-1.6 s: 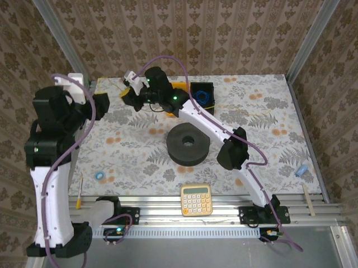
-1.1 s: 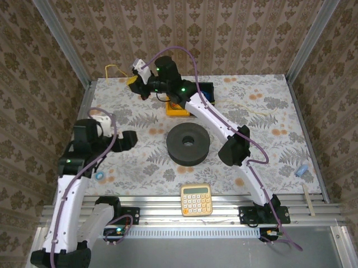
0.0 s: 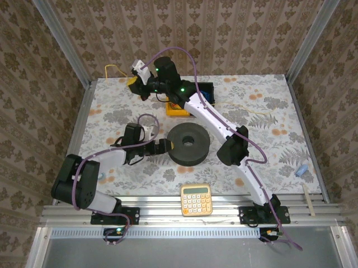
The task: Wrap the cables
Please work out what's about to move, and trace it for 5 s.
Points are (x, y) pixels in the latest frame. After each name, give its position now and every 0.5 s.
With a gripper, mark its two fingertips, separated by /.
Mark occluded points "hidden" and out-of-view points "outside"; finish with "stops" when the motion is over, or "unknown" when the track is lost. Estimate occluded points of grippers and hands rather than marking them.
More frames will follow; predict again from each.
dark grey spool: (188, 144) (188, 144) (184, 141) (162, 135) (132, 131) (130, 128) (129, 127) (128, 129) (126, 128) (127, 124) (125, 122)
thin yellow cable: (182, 97) (183, 97) (184, 97) (184, 99) (185, 102) (187, 104) (190, 106) (194, 110) (195, 115) (202, 119) (209, 122)
robot's left gripper: (161, 149)/(172, 146) (169, 144)/(175, 143) (173, 141)/(174, 141) (154, 131)/(155, 131) (135, 130)/(135, 130) (134, 126)/(135, 126) (127, 123)/(136, 125) (97, 131)/(107, 130) (115, 139)/(115, 139) (115, 131)/(115, 131) (112, 128)/(113, 128)
robot's right gripper: (128, 84)/(128, 84) (130, 83)/(130, 83) (131, 83)/(132, 82) (134, 83)/(134, 82) (136, 83)/(137, 83) (142, 88)/(142, 88) (142, 90)/(143, 89) (145, 98)/(145, 98) (145, 106)/(146, 105) (143, 115)/(143, 115) (150, 116)/(150, 116)

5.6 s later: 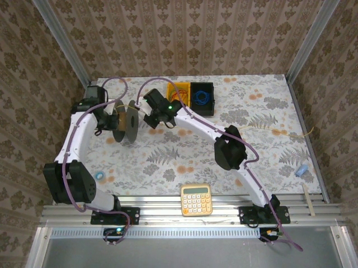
dark grey spool: (125, 121) (123, 122) (123, 121) (123, 122) (123, 122) (122, 121) (117, 116) (112, 111) (112, 114) (112, 117) (114, 110)
thin yellow cable: (211, 124) (212, 123) (211, 124) (211, 124) (210, 124) (209, 124) (203, 125) (197, 126) (190, 124) (183, 122) (179, 113)
robot's left gripper: (113, 126)/(113, 126) (110, 125)/(112, 126) (104, 123)/(114, 123) (103, 116)/(114, 116) (108, 116)/(115, 115) (111, 114)/(112, 114) (110, 115)/(111, 115) (100, 101)/(101, 101) (96, 106)/(97, 106) (98, 107)/(99, 107) (100, 105)/(101, 105)
robot's right gripper: (148, 117)/(148, 117) (150, 113)/(150, 112) (148, 111)/(149, 111) (148, 112)/(148, 112) (147, 113)/(148, 112) (147, 113)/(147, 112) (143, 115)/(146, 109) (138, 108)/(145, 97) (143, 108)/(148, 98) (144, 106)/(144, 106) (140, 84)/(141, 84)

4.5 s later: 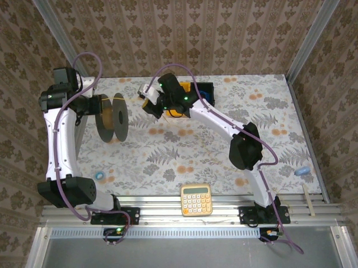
dark grey spool: (112, 117) (114, 110) (115, 102) (108, 83) (100, 77) (109, 81) (122, 87) (131, 102) (134, 113) (137, 113) (139, 112)
thin yellow cable: (183, 122) (179, 113) (174, 104) (166, 98) (158, 90) (165, 99) (175, 112) (183, 110) (184, 94) (179, 90) (179, 91)
robot's left gripper: (98, 107)/(99, 107) (100, 105)/(101, 105) (103, 97)/(104, 97) (88, 72)/(88, 72) (78, 72)/(79, 72) (75, 70)/(76, 69) (98, 75)/(99, 75) (120, 93)/(121, 93) (123, 101)/(124, 101) (126, 101)/(127, 101) (129, 99)/(130, 100)
robot's right gripper: (144, 106)/(144, 106) (140, 84)/(141, 83) (141, 86)/(143, 83) (155, 96)/(157, 93) (158, 97)/(159, 96) (151, 118)/(152, 117) (145, 123)/(145, 123) (140, 111)/(140, 110) (146, 97)/(147, 94) (154, 90)/(155, 87) (161, 88)/(162, 83)

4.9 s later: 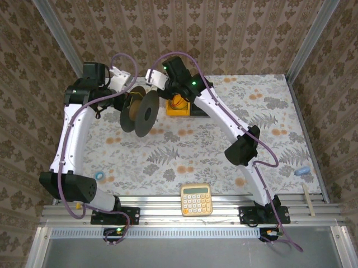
dark grey spool: (139, 112) (140, 115) (140, 118) (141, 119) (141, 118) (141, 109) (140, 98) (143, 88) (139, 82) (134, 79) (131, 78)
thin yellow cable: (179, 91) (177, 91) (175, 92) (173, 92) (173, 91) (171, 95) (167, 100) (166, 96) (164, 90) (162, 87) (160, 86)
robot's left gripper: (129, 100)/(130, 100) (130, 98)/(131, 98) (128, 106)/(129, 106) (129, 107)/(129, 107) (129, 105)/(129, 105) (131, 101)/(132, 102) (123, 86)/(123, 87) (123, 76)/(124, 76) (115, 75)/(116, 75) (108, 73)/(108, 73) (103, 73)/(104, 73)
robot's right gripper: (160, 88)/(161, 83) (165, 86)/(168, 80) (183, 76)/(188, 69) (181, 90)/(188, 80) (185, 86)/(188, 82) (187, 81)/(187, 80) (186, 110)/(186, 110) (186, 115)/(187, 115) (190, 112)/(196, 108) (189, 113)/(196, 110) (187, 115)/(195, 113)

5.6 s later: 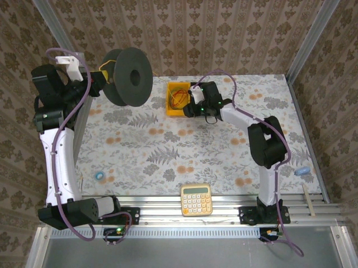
dark grey spool: (127, 77) (127, 74) (128, 72) (128, 69) (137, 73) (151, 88) (158, 103) (158, 109) (155, 101) (149, 86) (145, 80)
thin yellow cable: (158, 85) (157, 87) (157, 89) (156, 92) (155, 101) (155, 105) (158, 98) (162, 94) (162, 93) (155, 88) (150, 85)
robot's left gripper: (104, 73)/(105, 73) (104, 72)/(105, 72) (105, 72)/(105, 72) (105, 67)/(106, 67) (113, 68)/(114, 68) (138, 79)/(139, 79) (147, 90)/(148, 90) (151, 102)/(151, 102) (136, 90)/(136, 90) (129, 76)/(129, 76) (124, 67)/(125, 67)
robot's right gripper: (184, 110)/(192, 106) (186, 113)/(191, 110) (188, 112)/(188, 112) (184, 129)/(185, 129) (174, 146)/(174, 145) (159, 126)/(159, 125) (165, 82)/(166, 82) (182, 73)/(182, 73) (182, 93)/(182, 93) (172, 103)/(172, 102) (162, 110)/(165, 108)

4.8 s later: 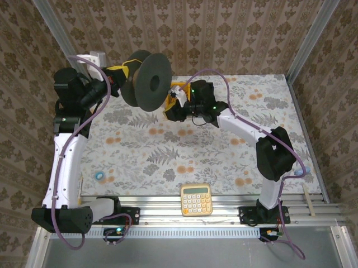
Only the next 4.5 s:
dark grey spool: (145, 80) (143, 78) (134, 97) (125, 116) (127, 133) (136, 139) (138, 137) stops
thin yellow cable: (150, 86) (150, 84) (143, 100) (135, 117) (137, 130) (144, 140) stops
robot's left gripper: (125, 68)/(126, 68) (122, 66)/(123, 66) (120, 67)/(121, 67) (119, 61)/(120, 61) (119, 74)/(120, 74) (124, 96)/(124, 96) (125, 105)/(127, 105) (117, 111)/(129, 108) (114, 117)/(130, 111) (112, 119)/(127, 112)
robot's right gripper: (164, 113)/(166, 109) (166, 112)/(166, 111) (156, 127)/(156, 126) (150, 141)/(150, 140) (164, 134)/(164, 134) (168, 134)/(169, 134) (174, 138)/(181, 131) (160, 127)/(173, 117) (144, 124)/(156, 119) (146, 131)/(153, 130)

